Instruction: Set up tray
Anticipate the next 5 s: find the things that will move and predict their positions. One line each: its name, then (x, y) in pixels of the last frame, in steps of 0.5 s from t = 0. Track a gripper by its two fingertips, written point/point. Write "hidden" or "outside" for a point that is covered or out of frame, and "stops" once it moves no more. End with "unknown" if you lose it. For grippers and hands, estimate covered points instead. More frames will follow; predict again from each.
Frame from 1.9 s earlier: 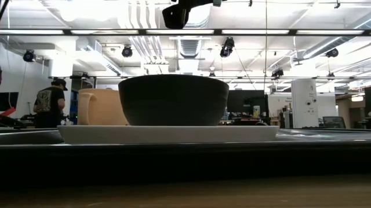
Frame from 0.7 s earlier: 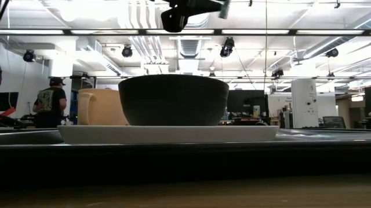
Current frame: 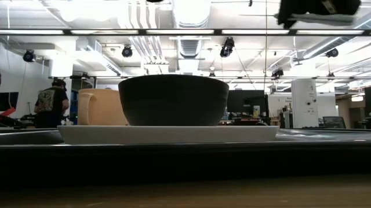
white and teal patterned napkin: (322, 19) (336, 72) (343, 108) (338, 120) (332, 132) (327, 137) (323, 136) (318, 136) (306, 128) (318, 132) (328, 136)
robot's right gripper: (282, 25)/(283, 26) (298, 77)/(300, 78) (305, 113)/(306, 115) (307, 130)/(309, 131) (306, 144)/(308, 145) (294, 135)/(299, 139) (291, 115)/(299, 122) (275, 118)/(275, 118) (279, 131)/(279, 131) (289, 131)/(289, 131) (292, 122)/(292, 122)

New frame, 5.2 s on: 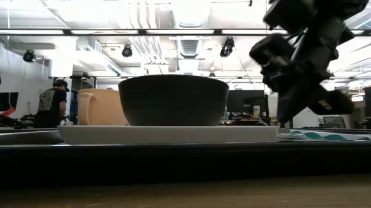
white and teal patterned napkin: (328, 136) (329, 136) (329, 136) (329, 136) (329, 136) (329, 136) (328, 136) (332, 126) (328, 131) (325, 137) (325, 136)
robot's right gripper: (282, 122)/(282, 122) (275, 134)/(275, 134) (288, 134)/(288, 134) (274, 118)/(275, 119) (271, 117)/(280, 122) (266, 130)/(275, 134) (264, 138)/(273, 143) (275, 128)/(276, 128) (279, 128)/(279, 128) (272, 140)/(272, 140) (271, 135)/(271, 135)

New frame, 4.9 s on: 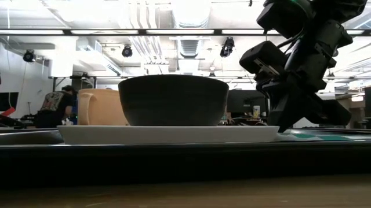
white and teal patterned napkin: (325, 136) (325, 136) (325, 136) (325, 136) (325, 137) (327, 137) (325, 137) (315, 136) (323, 136) stops
robot's right gripper: (272, 135)/(272, 135) (266, 135)/(266, 136) (268, 132)/(277, 137) (300, 125)/(307, 128) (306, 129)/(312, 132) (305, 137)/(311, 140) (308, 144)/(309, 144) (291, 136)/(292, 137) (291, 133)/(292, 134) (288, 138)/(289, 139) (289, 138)/(295, 140)

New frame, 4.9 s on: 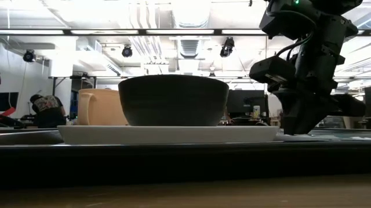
teal-handled utensil: hidden hidden hidden hidden hidden hidden hidden hidden hidden (320, 113) (325, 122)
robot's right gripper: (290, 140)/(294, 142) (279, 115)/(291, 121) outside outside outside outside outside outside (343, 91)/(344, 91) (292, 117)/(293, 117) (295, 136)/(297, 136)

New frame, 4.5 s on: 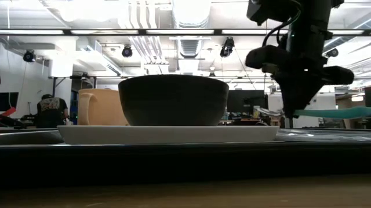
teal-handled utensil: (320, 113) (325, 122) (330, 131) (332, 135) stops
robot's right gripper: (292, 117)/(293, 117) (295, 136)/(297, 136) (295, 119)/(305, 120) outside/(324, 14) outside outside/(329, 9) outside (348, 5)/(343, 14) (346, 28)/(341, 36) (321, 24)/(320, 30) outside

